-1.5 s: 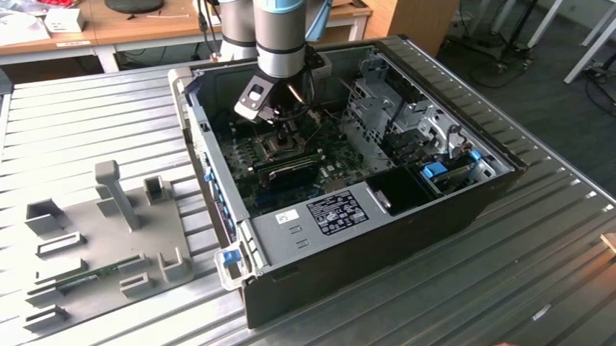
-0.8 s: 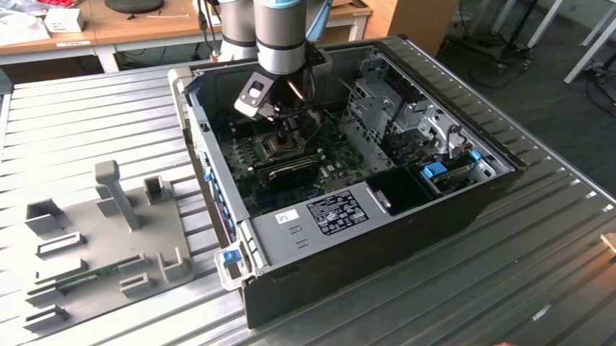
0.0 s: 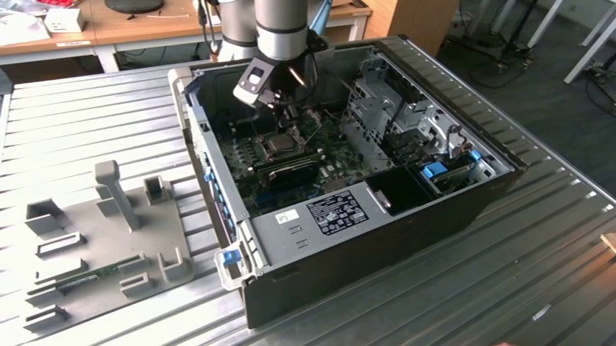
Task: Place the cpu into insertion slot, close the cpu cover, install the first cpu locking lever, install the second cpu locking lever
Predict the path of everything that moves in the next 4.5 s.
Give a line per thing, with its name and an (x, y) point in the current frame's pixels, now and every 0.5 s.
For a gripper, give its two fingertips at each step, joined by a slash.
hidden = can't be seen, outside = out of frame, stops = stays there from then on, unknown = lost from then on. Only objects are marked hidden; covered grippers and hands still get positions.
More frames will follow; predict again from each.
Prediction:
gripper: (283, 131)/(283, 131) (284, 126)/(284, 126) (284, 122)/(284, 122) (284, 119)/(284, 119) stops

